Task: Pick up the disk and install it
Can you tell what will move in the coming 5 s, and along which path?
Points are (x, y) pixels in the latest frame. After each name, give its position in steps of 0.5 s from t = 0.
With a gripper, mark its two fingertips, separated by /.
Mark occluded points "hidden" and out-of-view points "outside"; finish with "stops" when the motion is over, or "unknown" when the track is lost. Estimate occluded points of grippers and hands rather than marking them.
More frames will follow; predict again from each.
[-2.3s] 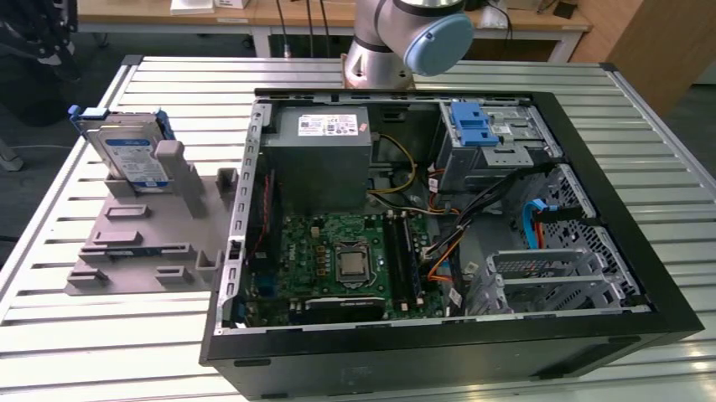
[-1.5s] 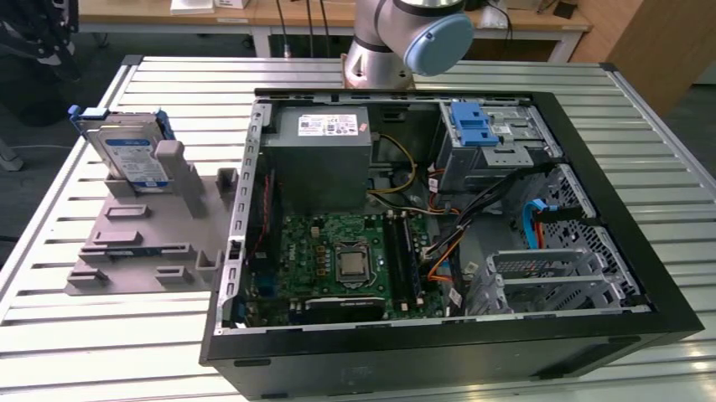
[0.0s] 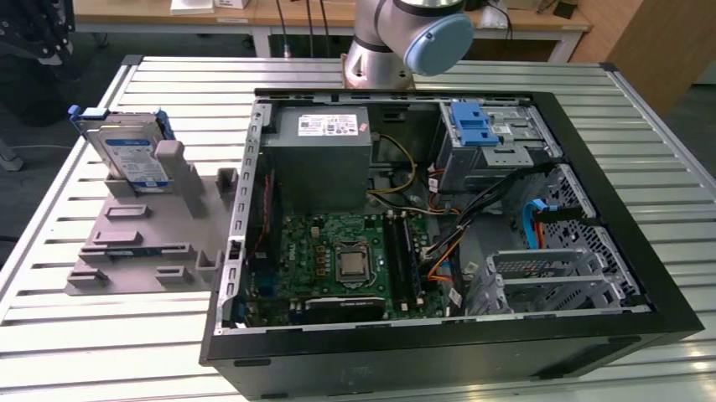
gripper: (75, 79)/(75, 80) (78, 77)/(72, 84) (82, 75)/(70, 89) (85, 77)/(69, 94) (88, 75)/(66, 99) (90, 78)/(68, 103) (91, 81)/(70, 105) (93, 84)/(72, 109) (94, 85)/(73, 110) (95, 87)/(74, 112) (97, 91)/(77, 116)

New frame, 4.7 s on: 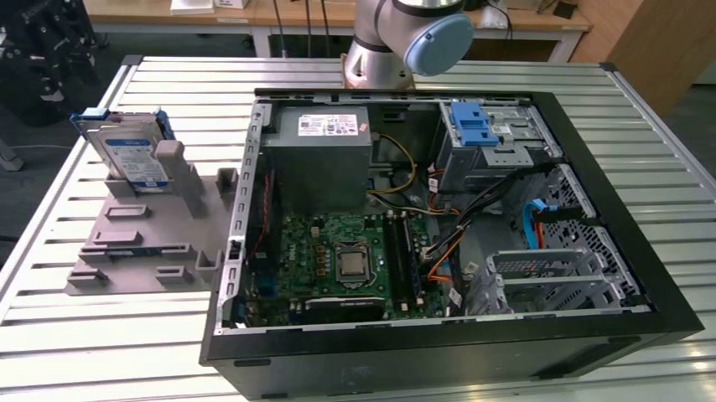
gripper: (96, 89)/(75, 113) (98, 92)/(78, 117) (100, 95)/(80, 120) (101, 97)/(81, 121) (102, 98)/(82, 123) (104, 101)/(85, 126) (106, 105)/(87, 130) (108, 110)/(90, 135) (109, 116)/(93, 138) (110, 120)/(96, 141) (112, 122)/(98, 143)

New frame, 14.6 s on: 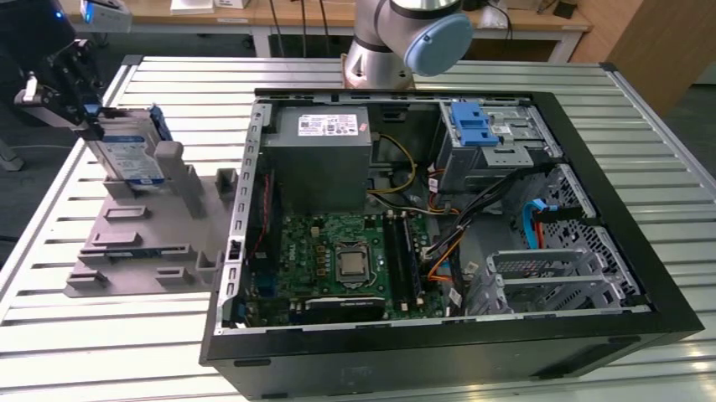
hard disk in blue caddy: (130, 150) (128, 147) (127, 145) (125, 142) (123, 138) (121, 136) (120, 134) (118, 131) (117, 128) stops
gripper: (105, 127)/(98, 140) (104, 124)/(96, 137) (102, 121)/(94, 134) (100, 118)/(92, 131) (98, 115)/(90, 128) (96, 112)/(88, 126) (94, 110)/(86, 123) (93, 107)/(85, 121) (91, 105)/(83, 118) (90, 102)/(81, 115) (88, 99)/(79, 112)

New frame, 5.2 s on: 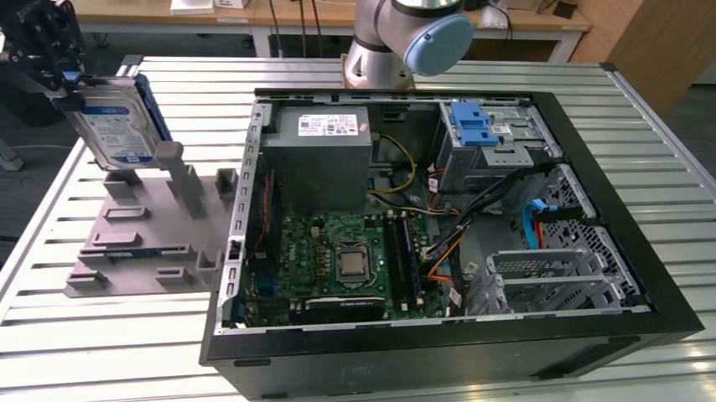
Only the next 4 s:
hard disk in blue caddy: (114, 123) (113, 120) (111, 117) (110, 115) (109, 113) (108, 110) (107, 106) (105, 103) (104, 100)
gripper: (87, 98)/(78, 111) (86, 95)/(77, 108) (84, 92)/(75, 105) (82, 89)/(73, 102) (81, 86)/(71, 100) (79, 83)/(69, 96) (77, 80)/(67, 93) (75, 77)/(65, 90) (73, 73)/(63, 86)

